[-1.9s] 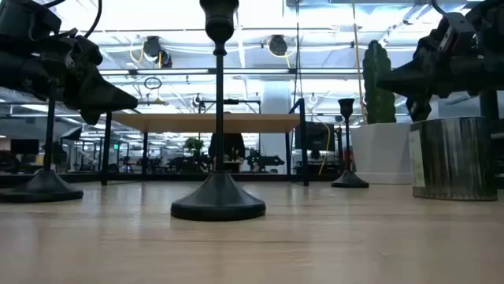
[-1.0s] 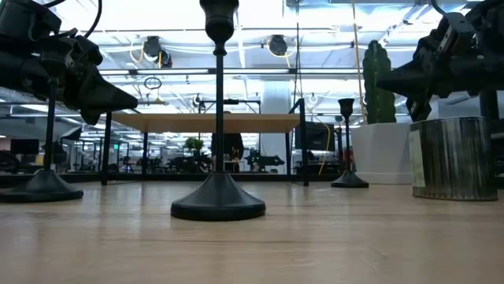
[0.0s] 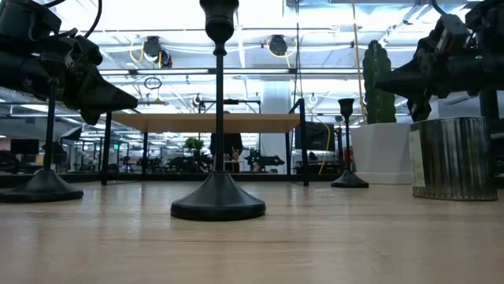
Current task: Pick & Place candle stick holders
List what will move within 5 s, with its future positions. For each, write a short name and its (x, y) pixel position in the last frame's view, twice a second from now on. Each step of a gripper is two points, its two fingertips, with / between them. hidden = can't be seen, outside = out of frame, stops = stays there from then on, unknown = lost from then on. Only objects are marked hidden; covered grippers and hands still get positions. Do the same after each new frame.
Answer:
robot's left gripper: (138, 105)/(137, 102) (138, 105)/(137, 102) (138, 105)/(137, 102) (143, 81)/(142, 78) stops
robot's right gripper: (376, 100)/(375, 101) (374, 101)/(374, 103) (373, 90)/(373, 92) (372, 78)/(372, 79) (371, 78)/(371, 82) (368, 74)/(368, 91) (353, 83)/(357, 92) (347, 104)/(357, 110) (337, 109)/(349, 116) (330, 108)/(341, 116) (328, 106)/(337, 112)

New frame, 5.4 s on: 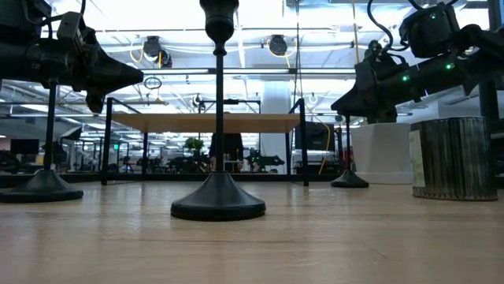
short black candlestick holder: (348, 143) (333, 104) (318, 65) (297, 38) (272, 71) (271, 89) (272, 93) stops
robot's right gripper: (330, 108)/(336, 112) (322, 90)/(326, 94) (305, 40)/(309, 43) (285, 6)/(290, 10) (258, 46)/(263, 48) (262, 69)/(267, 70) (262, 73)/(267, 75) (261, 75)/(268, 78) (254, 69)/(266, 72) (256, 60)/(271, 60) (263, 8)/(277, 12)

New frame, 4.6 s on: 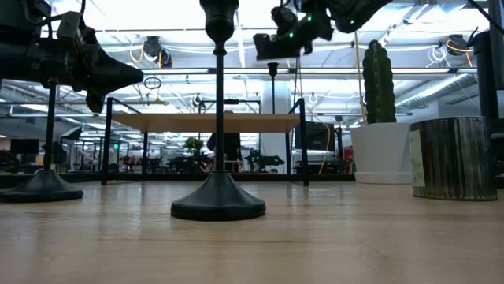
tall black candlestick holder: (219, 109) (219, 109) (219, 109) (219, 109) (219, 109) (219, 109) (219, 109) (219, 109) (219, 109) (218, 109) (216, 94)
robot's left gripper: (144, 78)/(144, 75) (144, 78)/(144, 75) (144, 78)/(144, 75) (144, 80)/(144, 77) (142, 92)/(142, 90) stops
robot's right gripper: (258, 54)/(274, 53) outside/(277, 7) outside outside outside/(249, 2) outside/(243, 23) outside/(219, 34) (226, 0)/(218, 42) (215, 6)/(210, 48) (203, 6)/(200, 49) (202, 13)/(200, 44)

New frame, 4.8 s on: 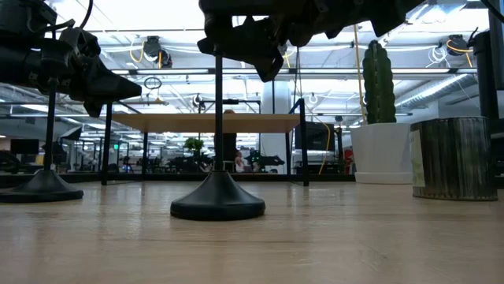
tall black candlestick holder: (218, 109) (213, 72) (207, 35) (224, 12) (273, 12) (277, 28) (280, 43) (276, 60) (276, 78) (279, 84) (278, 86)
robot's right gripper: (202, 10)/(200, 47) (200, 15)/(199, 37) outside outside outside outside (278, 17)/(284, 21) (269, 42)/(275, 46) (269, 54)/(275, 57) (270, 57)/(276, 60) (270, 60)/(276, 63)

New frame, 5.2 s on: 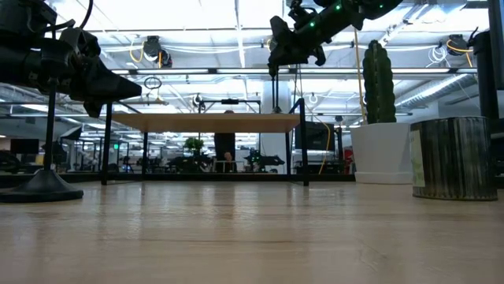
robot's left gripper: (142, 92)/(142, 90) (142, 92)/(142, 90) (142, 92)/(142, 90) (142, 92)/(142, 90) (142, 92)/(142, 90) (142, 92)/(142, 90) (142, 92)/(142, 90) (144, 82)/(144, 79) (146, 60)/(146, 57) (143, 37)/(143, 34) (121, 2)/outside
robot's right gripper: (270, 60)/(276, 63) (270, 60)/(276, 63) (268, 59)/(277, 64) (266, 51)/(276, 56) (264, 35)/(275, 42) (267, 16)/(278, 24) (296, 18)/(304, 25) (329, 20)/(336, 30) (355, 33)/(361, 46) (381, 8)/(384, 24) (386, 7)/(388, 23)

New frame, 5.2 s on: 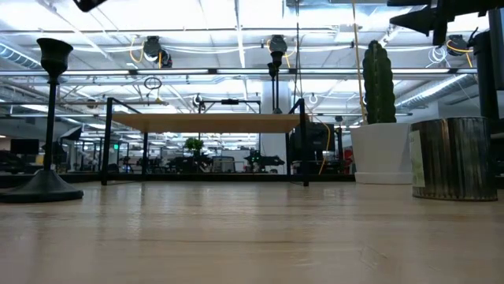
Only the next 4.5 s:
robot's left gripper: outside outside outside (7, 0)/outside (20, 6)/(17, 0) (14, 19)/(12, 15) (34, 30)/(28, 12) (26, 31)/outside (32, 26)/outside (49, 16)/outside

